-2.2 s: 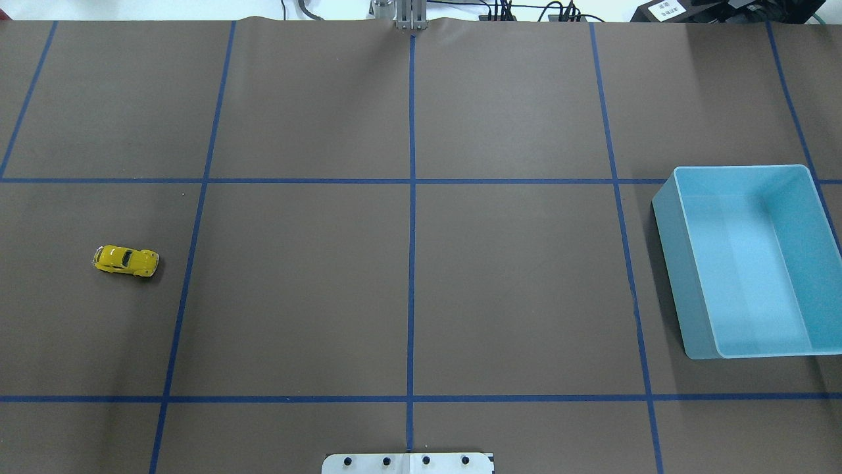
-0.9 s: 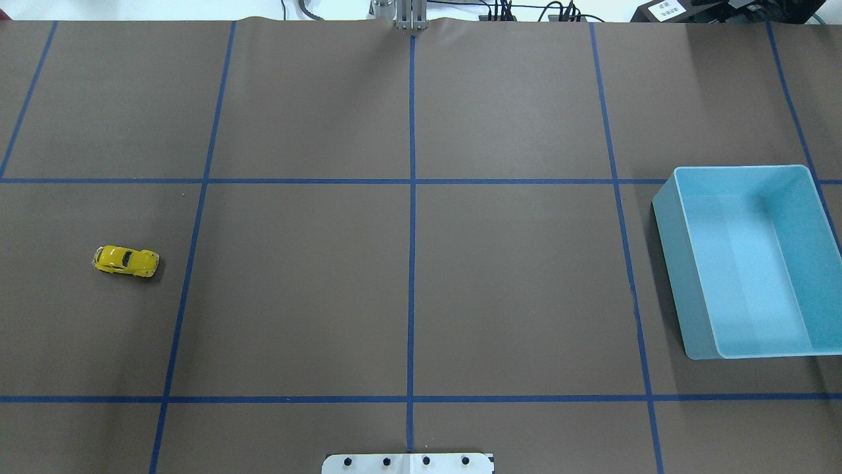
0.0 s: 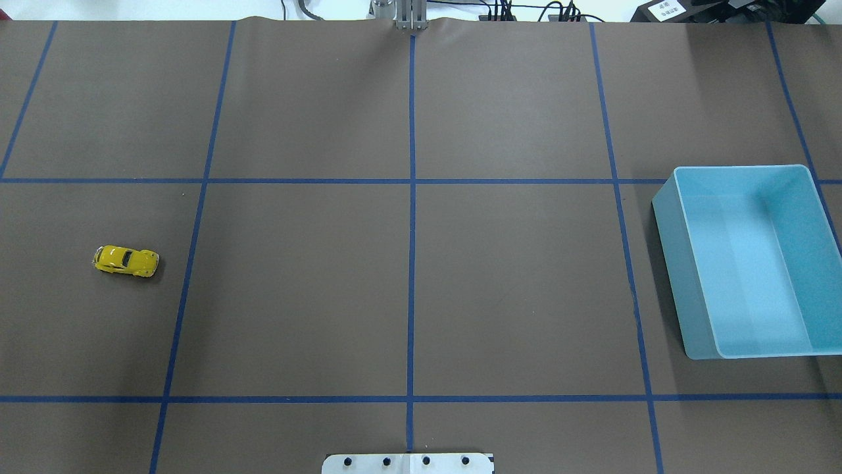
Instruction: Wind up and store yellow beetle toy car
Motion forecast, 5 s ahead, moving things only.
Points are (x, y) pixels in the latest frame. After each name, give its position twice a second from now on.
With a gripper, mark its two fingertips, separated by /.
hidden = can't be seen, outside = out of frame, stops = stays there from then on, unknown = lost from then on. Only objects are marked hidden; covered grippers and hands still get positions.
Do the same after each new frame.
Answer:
robot's left gripper: outside outside outside/(31, 225) (60, 192)/(59, 248) (96, 219)/(86, 272) (113, 222)/(104, 272) (128, 230)/(117, 278) (132, 235)/(122, 281) (136, 233)/(125, 279) stops

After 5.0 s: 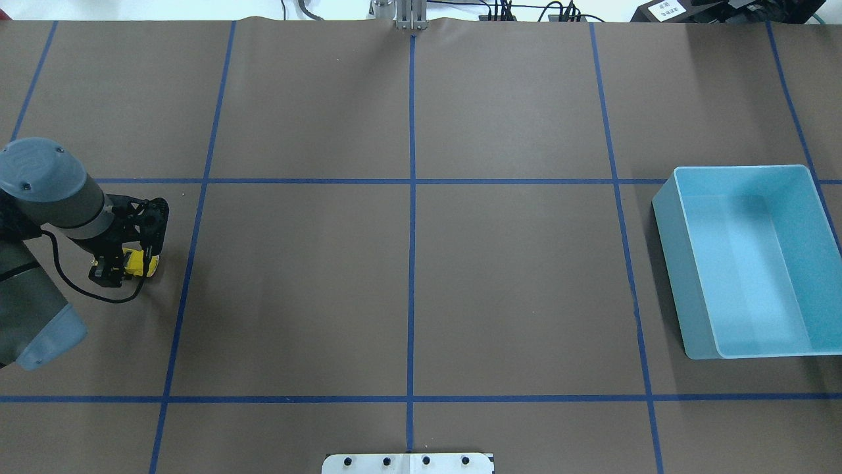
yellow beetle toy car: (126, 261) (129, 257) (131, 259) (137, 258) (147, 254) (151, 255) (149, 256) (147, 257) (145, 258) stops
robot's left gripper: (136, 238)/(127, 277) (136, 258)/(136, 258) (138, 260)/(138, 260) (143, 258)/(143, 258) (155, 255)/(155, 255) (159, 256)/(159, 256) (158, 257)/(158, 257) (156, 259)/(156, 259) (153, 260)/(153, 260) stops
robot's right gripper: outside outside outside (839, 181)/outside outside outside outside outside stops

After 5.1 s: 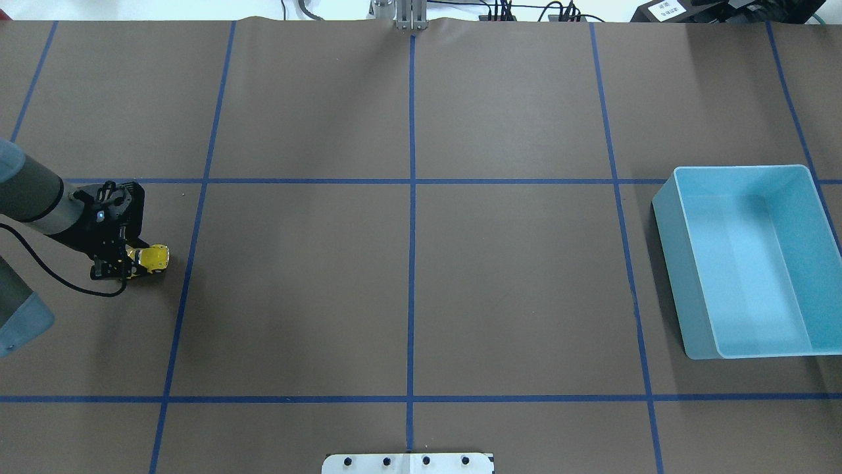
yellow beetle toy car: (138, 261) (130, 263) (123, 265) (114, 270) (109, 269) (102, 270) (93, 276) (97, 278) (168, 270) (316, 254) (419, 242)
robot's left gripper: (146, 261)/(146, 261) (142, 263)/(142, 263) (130, 265)/(130, 265) (121, 269)/(121, 269) (115, 269)/(115, 269) (109, 268)/(109, 268) (98, 275)/(98, 275) (89, 280)/(89, 280) (80, 256)/(70, 301) (80, 253)/(71, 298) (72, 240)/(71, 284)

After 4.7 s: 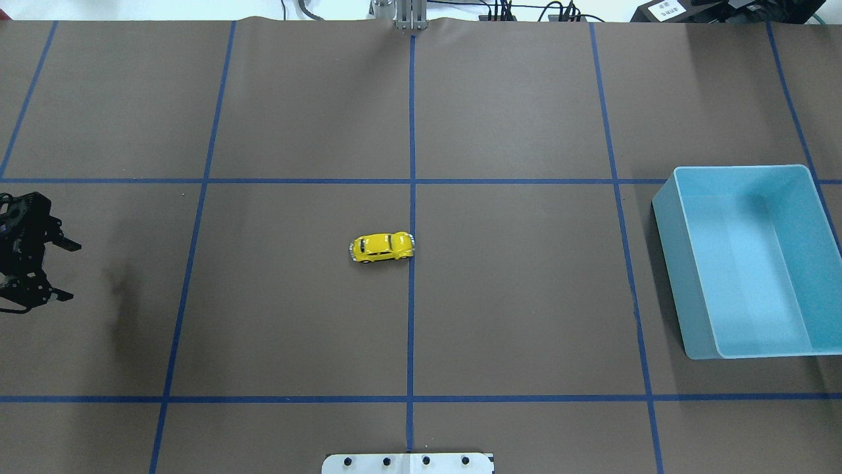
yellow beetle toy car: (382, 246) (447, 239) (471, 237) stops
robot's left gripper: (79, 251)/(71, 296) (61, 230)/(68, 270) (1, 203)/(29, 229) outside outside outside stops
robot's right gripper: outside outside outside outside (776, 152)/(819, 136) (704, 162)/(741, 141) (648, 186)/(680, 159) (584, 209)/(611, 176) (500, 249)/(520, 208) (488, 242)/(498, 196) (475, 257)/(484, 211)

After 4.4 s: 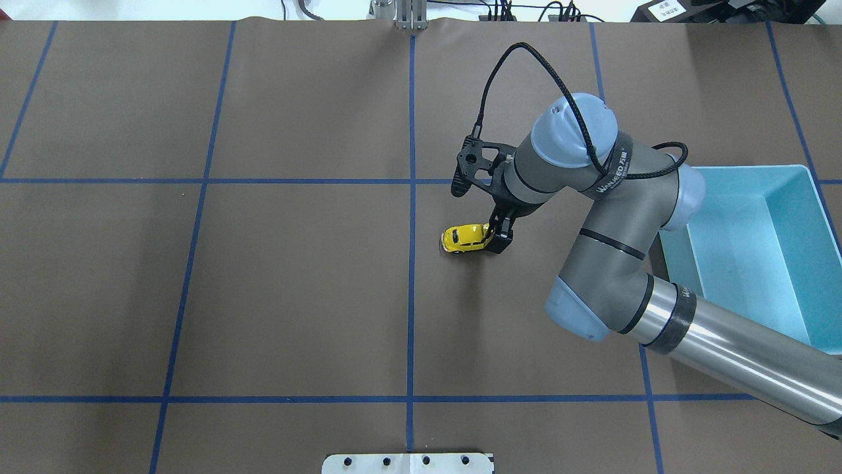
yellow beetle toy car: (472, 237) (472, 237) (472, 237) (472, 237) (472, 237) (471, 235) (537, 221) (694, 233) (791, 258) (776, 255) (747, 254)
robot's right gripper: (488, 242)/(499, 197) (476, 256)/(485, 210) (470, 260)/(476, 213) (473, 258)/(478, 212) (474, 254)/(479, 212) (473, 247)/(476, 225) (529, 237)/(533, 213) (694, 252)/(693, 225) (806, 276)/(800, 249) (783, 270)/(778, 246) (753, 269)/(748, 246)

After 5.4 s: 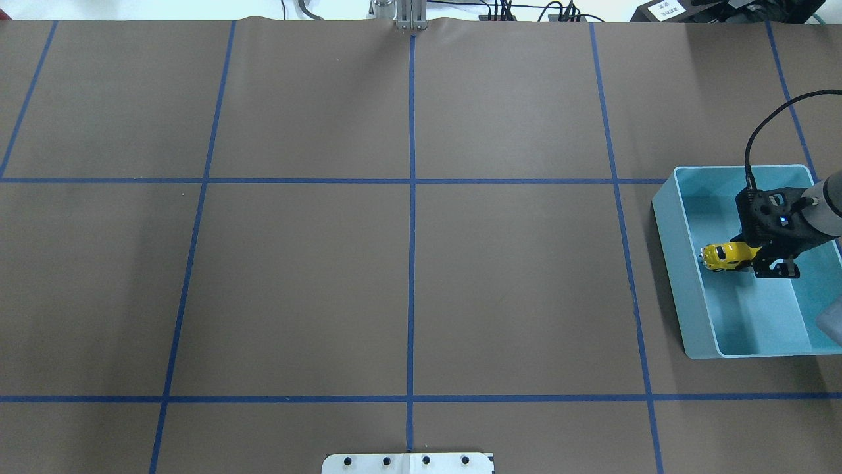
robot's right gripper: (740, 271)/(734, 247) (778, 290)/(767, 239) outside outside outside outside outside outside outside outside outside

